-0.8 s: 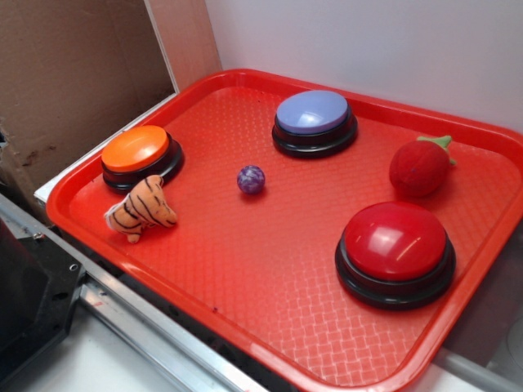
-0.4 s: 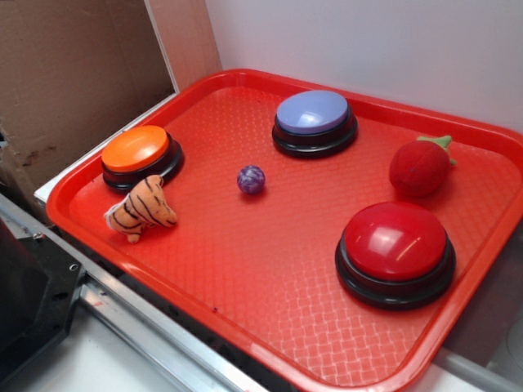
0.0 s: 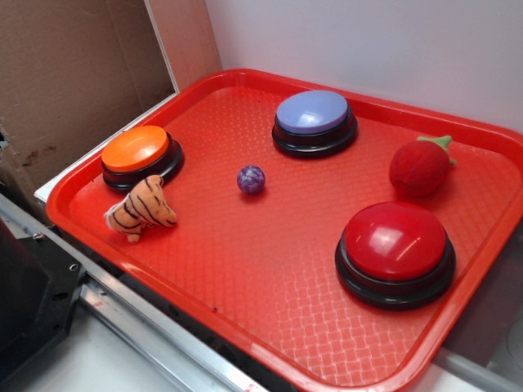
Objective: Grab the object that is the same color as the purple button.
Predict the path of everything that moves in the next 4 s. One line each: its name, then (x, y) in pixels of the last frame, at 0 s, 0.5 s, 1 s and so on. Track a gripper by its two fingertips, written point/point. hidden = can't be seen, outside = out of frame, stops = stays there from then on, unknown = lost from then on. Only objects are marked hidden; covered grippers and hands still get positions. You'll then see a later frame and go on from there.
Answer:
robot's right gripper: outside outside (220, 51)/(239, 88) (218, 121)/(230, 162) (251, 159)/(253, 199) (258, 181)/(261, 217) (250, 183)/(255, 208) (149, 109)/(170, 130) outside

